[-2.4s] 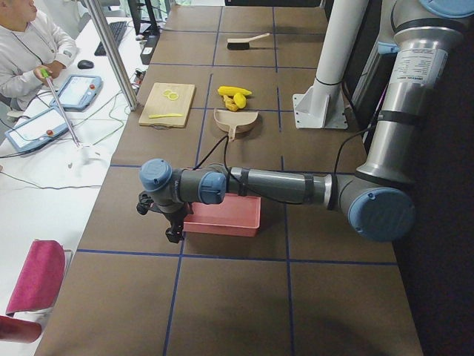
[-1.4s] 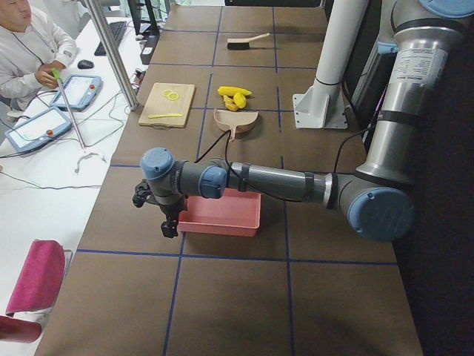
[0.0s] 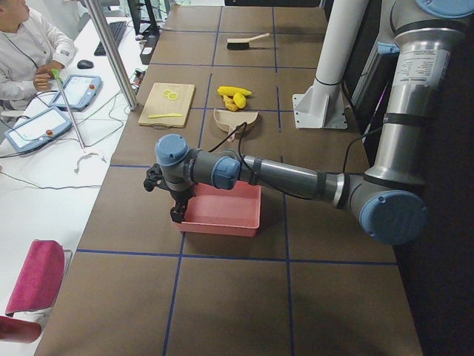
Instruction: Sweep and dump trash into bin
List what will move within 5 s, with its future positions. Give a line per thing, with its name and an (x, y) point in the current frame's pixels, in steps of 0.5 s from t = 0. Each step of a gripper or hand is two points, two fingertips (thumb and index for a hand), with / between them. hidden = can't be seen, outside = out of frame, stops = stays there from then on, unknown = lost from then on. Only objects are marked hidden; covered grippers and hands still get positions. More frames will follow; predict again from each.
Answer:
hand brush with black bristles: (243, 42) (243, 42) (243, 42) (243, 42) (243, 42) (243, 42) (242, 42) (241, 42) (239, 44) (236, 48) (234, 50)
hand on the right: (43, 68)/(37, 72) (50, 59)/(52, 61) (54, 54)/(61, 55) (52, 58)/(59, 59) (51, 64)/(56, 66) (50, 70)/(54, 73) outside outside outside outside outside
robot's left gripper: (182, 217)/(192, 195) (183, 180)/(197, 161) (198, 150)/(213, 135) (198, 136)/(213, 125) (202, 132)/(218, 122) (202, 131)/(218, 121) (203, 131)/(219, 121) (203, 131)/(220, 121) (205, 128)/(224, 124) (210, 128)/(229, 126) (214, 127)/(233, 129)
robot's right gripper: (235, 4)/outside (237, 6)/(237, 2) (241, 15)/(241, 10) (249, 25)/(249, 20) (253, 31)/(253, 25) (256, 39)/(256, 33) (257, 44)/(256, 38) (257, 41)/(257, 39) (254, 43)/(254, 41) (253, 49)/(253, 47) (250, 51)/(250, 49)

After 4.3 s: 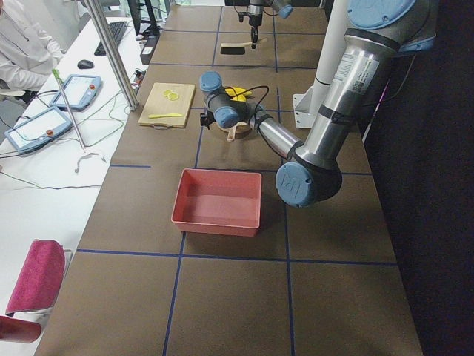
hand brush with black bristles: (237, 47) (235, 49) (233, 50) (234, 51) (234, 51) (235, 53) (236, 56) (237, 57) (238, 58) (240, 65) (242, 73)
hand on the left: outside outside outside outside outside outside outside outside (35, 92)/(34, 98) (26, 73)/(28, 79) (17, 52)/(22, 58)
robot's left gripper: (209, 128)/(228, 126) (211, 126)/(230, 126) (217, 128)/(236, 131) (225, 129)/(243, 132) (227, 129)/(245, 132) (226, 131)/(243, 133) (222, 135)/(239, 138) (224, 138)/(235, 139) (223, 137)/(231, 139) stops
robot's right gripper: (253, 47)/(253, 46) (251, 50)/(251, 49) (250, 51)/(249, 50) (250, 51)/(249, 50) (250, 52)/(249, 50) (251, 54)/(251, 52) (253, 56)/(252, 54) (253, 56)/(253, 55) (255, 60)/(255, 58) (258, 65)/(258, 64) (259, 72)/(259, 70)

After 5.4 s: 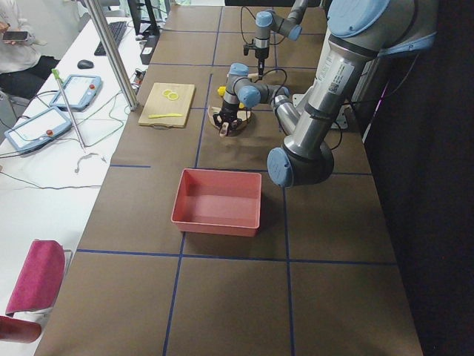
hand brush with black bristles: (243, 79) hidden hidden (240, 86) (238, 83) (235, 67) (232, 51) (230, 36) stops
beige dustpan: (229, 118) (231, 113) (232, 109) (234, 103) (232, 100) (225, 96) (217, 92) (210, 89) (197, 107) (190, 131) (184, 156)
yellow toy corn cob: (234, 91) (234, 93) (233, 95) (232, 96) (230, 95) (223, 91) (215, 87) (208, 83) (197, 99) (189, 123) (182, 148)
toy ginger root: hidden hidden (229, 104) (228, 104) (227, 102) (219, 98) (212, 94) (205, 91) (192, 108) (184, 133) (175, 159)
hand on the left: (9, 34)/(16, 40) (17, 33)/(24, 37) (23, 32)/(29, 35) (23, 32)/(29, 35) (27, 34)/(34, 36) (34, 43)/(40, 45) (40, 52)/(45, 55) (46, 60)/(51, 64) (52, 61)/(58, 64) outside outside
hand on the right: (24, 36)/(18, 42) (26, 30)/(27, 34) (27, 27)/(33, 30) (27, 28)/(33, 30) (28, 28)/(35, 28) (38, 28)/(44, 30) (48, 28)/(54, 32) (58, 28)/(63, 34) (80, 13)/(85, 12) (82, 14)/(88, 12) (82, 17)/(89, 14)
robot's left gripper: (221, 134)/(227, 136) (221, 131)/(227, 132) (227, 125)/(233, 127) (228, 120)/(234, 121) (227, 117)/(233, 118) (225, 112)/(231, 113) (218, 105)/(224, 105) (211, 110)/(218, 110) (198, 129)/(206, 129) (189, 160)/(198, 160) (180, 199)/(189, 199)
robot's right gripper: (261, 79)/(261, 76) (259, 85)/(260, 83) (258, 90)/(258, 88) (258, 93)/(258, 91) (256, 84)/(256, 82) (251, 64)/(252, 62) (247, 46)/(248, 44) (246, 38)/(247, 36) stops

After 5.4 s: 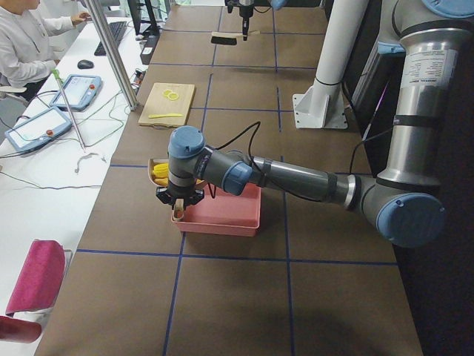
beige dustpan: (178, 178) (183, 191) (188, 203) (188, 189) (186, 149) (208, 137) (231, 125) (240, 120) stops
yellow toy corn cob: (176, 170) (192, 178) (209, 186) (217, 190) stops
toy ginger root: (168, 182) (183, 190) (199, 199) (206, 203) stops
hand on the right: (83, 19)/(90, 16) (73, 35)/(79, 33) (63, 51)/(68, 50) (58, 59)/(62, 59) outside outside (64, 52)/(70, 49) (71, 42)/(77, 38) (83, 24)/(90, 20) (83, 23)/(89, 17) (82, 23)/(87, 16)
robot's left gripper: (166, 215)/(176, 217) (156, 221)/(165, 226) (153, 216)/(162, 222) (164, 203)/(173, 208) (185, 159)/(193, 161) (218, 141)/(225, 142) (231, 137)/(237, 138) (235, 136)/(241, 136) (235, 134)/(241, 135) (233, 134)/(240, 136) (220, 126)/(238, 131)

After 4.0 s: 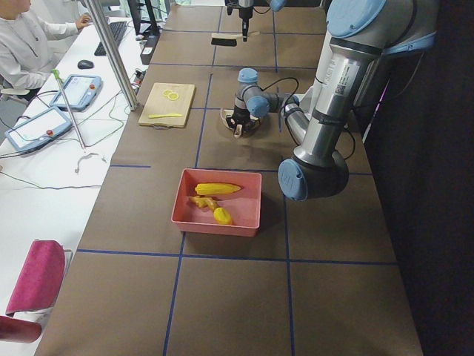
hand brush with black bristles: (228, 39) (230, 39) (233, 39) (239, 39) (245, 39) stops
hand on the left: outside outside outside outside (33, 66)/(36, 71) outside outside outside outside (4, 80)/(12, 88) (9, 84)/(16, 91)
hand on the right: (84, 22)/(91, 18) (83, 23)/(89, 17) (81, 23)/(87, 17) (61, 29)/(67, 23) (42, 35)/(47, 30) (30, 50)/(35, 50) (20, 68)/(24, 73) (14, 81)/(18, 90) (15, 82)/(18, 90) (12, 81)/(16, 88) (11, 79)/(15, 87)
robot's left gripper: (235, 134)/(241, 135) (232, 134)/(240, 135) (219, 126)/(237, 132) (209, 140)/(230, 144) (203, 155)/(224, 159) (201, 158)/(222, 161) (201, 158)/(222, 162) (192, 170)/(214, 170) (182, 215)/(201, 201) (194, 233)/(202, 209) (193, 243)/(197, 217)
robot's right gripper: (245, 41)/(245, 39) (245, 41)/(245, 39) (250, 39)/(250, 37) (256, 38)/(256, 37) (260, 39)/(260, 37) (261, 40)/(261, 38) (262, 40)/(262, 38) (260, 39)/(260, 33) (255, 29)/(256, 24) (249, 18)/(249, 12) (243, 14)/(243, 8)

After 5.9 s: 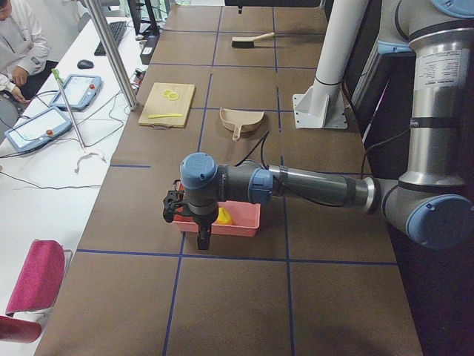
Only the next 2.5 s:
hand on the left: (22, 95)/(28, 102) (16, 90)/(23, 94) (23, 93)/(29, 99) (28, 63)/(34, 71) (30, 25)/(37, 34) (15, 9)/(20, 6)
hand on the right: (14, 77)/(17, 85) (17, 80)/(20, 87) (22, 83)/(25, 89) (32, 79)/(35, 84) (44, 72)/(47, 77) (51, 68)/(54, 71)
robot's left gripper: (207, 246)/(210, 220) (210, 251)/(213, 224) (210, 250)/(213, 224) (212, 251)/(215, 226) stops

